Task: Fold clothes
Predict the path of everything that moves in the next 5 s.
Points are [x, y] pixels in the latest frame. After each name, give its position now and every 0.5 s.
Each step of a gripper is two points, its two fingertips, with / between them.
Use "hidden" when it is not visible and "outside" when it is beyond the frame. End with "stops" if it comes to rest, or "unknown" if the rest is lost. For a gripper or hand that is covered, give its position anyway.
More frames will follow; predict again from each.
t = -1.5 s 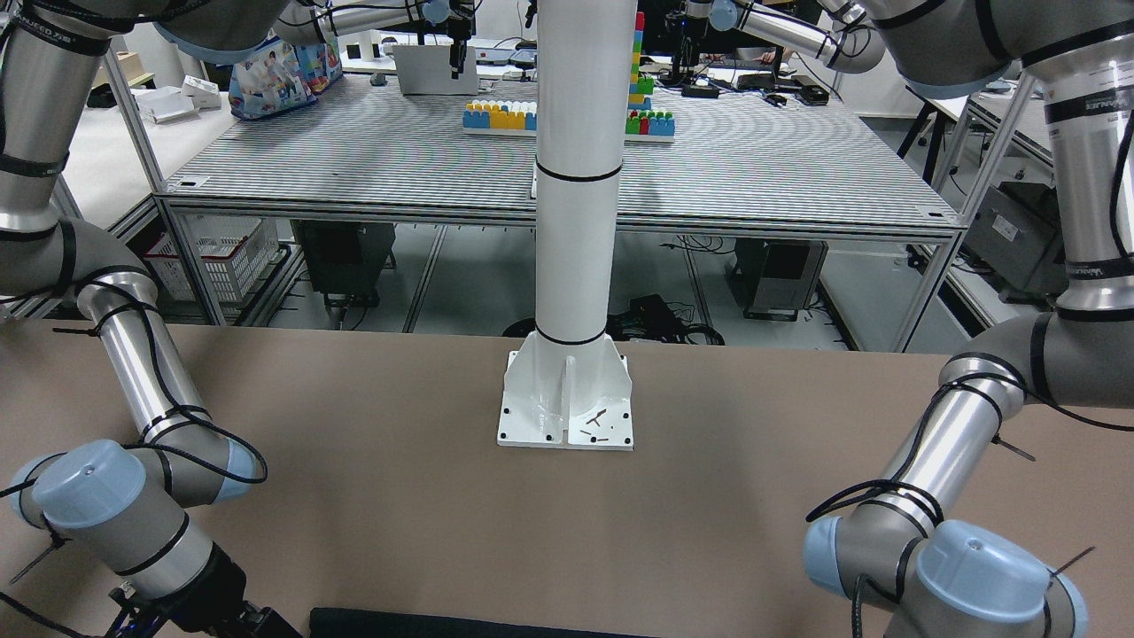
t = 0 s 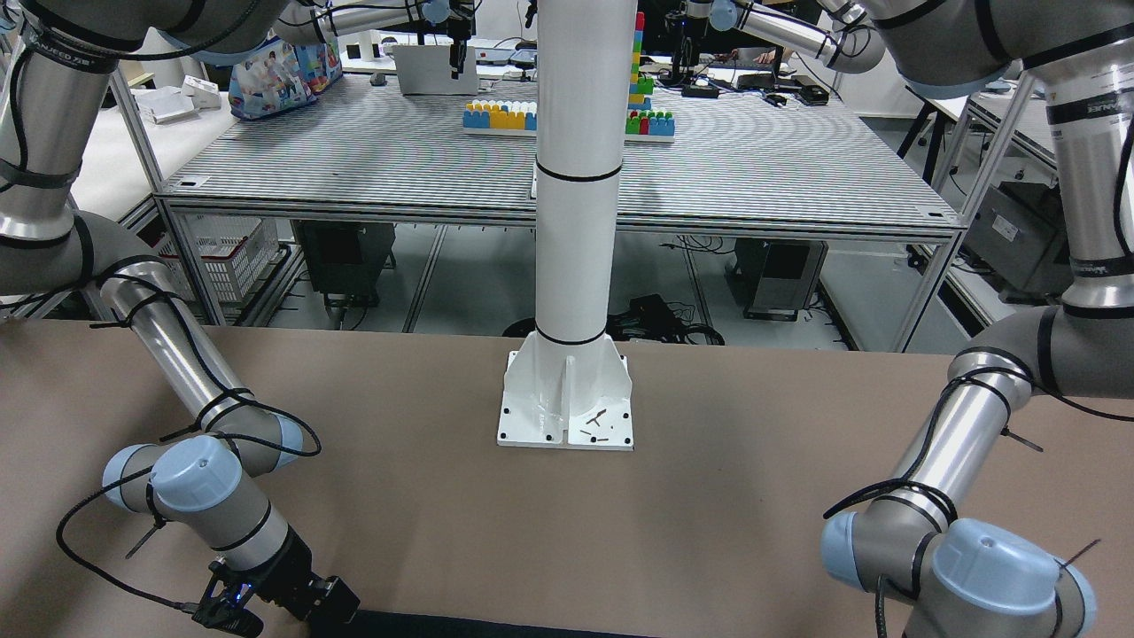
black garment: [464, 629] [468, 629] [465, 626] [475, 601] [487, 577] [496, 574] stops
left gripper: [358, 611]/[333, 633] [349, 612]/[340, 623] [354, 593]/[345, 603] [413, 519]/[406, 528] [475, 453]/[465, 463] [512, 459]/[478, 474] [487, 489]/[442, 506] [467, 510]/[417, 529] [456, 520]/[404, 540] [452, 523]/[399, 542] [449, 526]/[394, 544]

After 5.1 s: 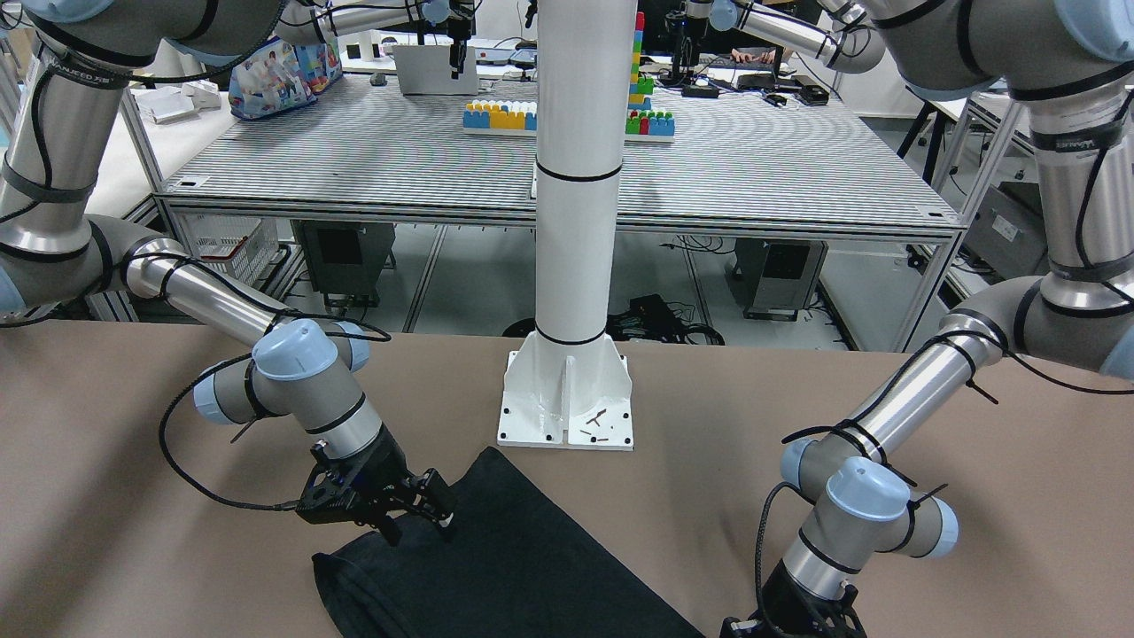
black garment: [496, 574] [517, 580] [537, 586] [558, 591] [564, 596] [568, 600] stops
left gripper: [448, 526]/[393, 544] [447, 532]/[391, 546] [445, 537]/[389, 549] [443, 542]/[386, 551] [447, 568]/[384, 575] [452, 597]/[382, 602] [455, 617]/[381, 620] outside outside outside outside

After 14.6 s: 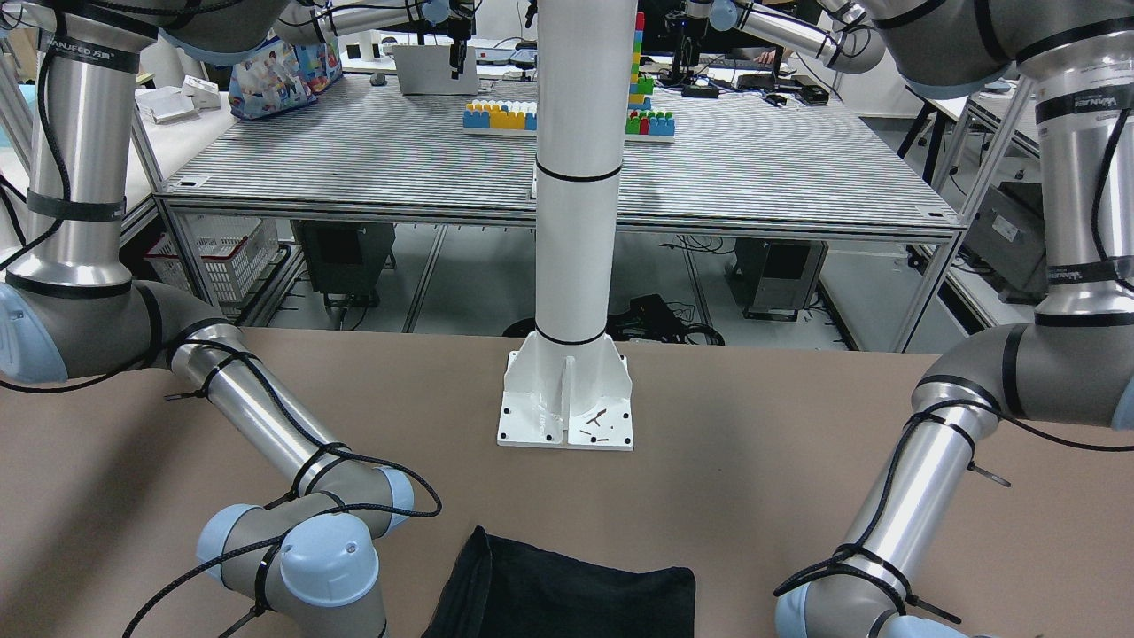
left gripper: outside outside outside outside outside outside [494, 627]/[471, 636] [496, 620]/[480, 636] [481, 618]/[467, 636] [488, 606]/[474, 621] [511, 588]/[497, 599]

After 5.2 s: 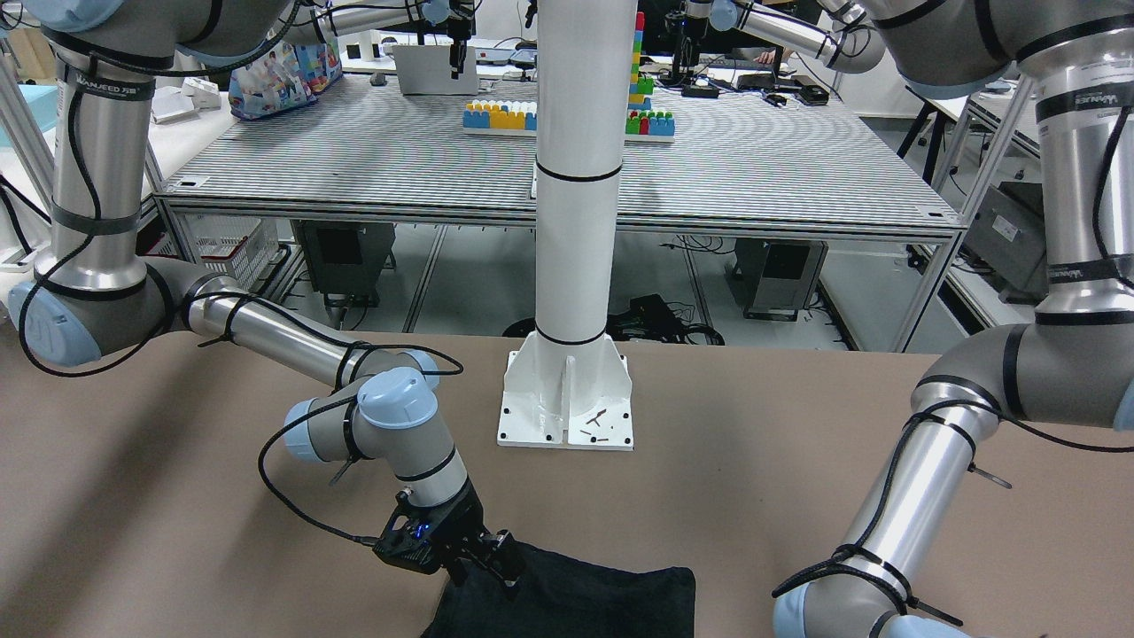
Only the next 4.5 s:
black garment: [556, 603] [556, 603] [558, 603] [565, 604] [571, 606] [582, 606] [586, 603] [568, 592] stops
left gripper: [521, 579]/[507, 588] [523, 565]/[511, 572] [529, 557]/[518, 564] [541, 563]/[531, 570] [553, 569]/[544, 576] [565, 565]/[556, 572] [568, 553]/[560, 560] [550, 531]/[541, 538] stops
right gripper: outside outside outside outside outside outside outside [702, 636]/[749, 636] [687, 592]/[732, 599] [670, 542]/[711, 554]

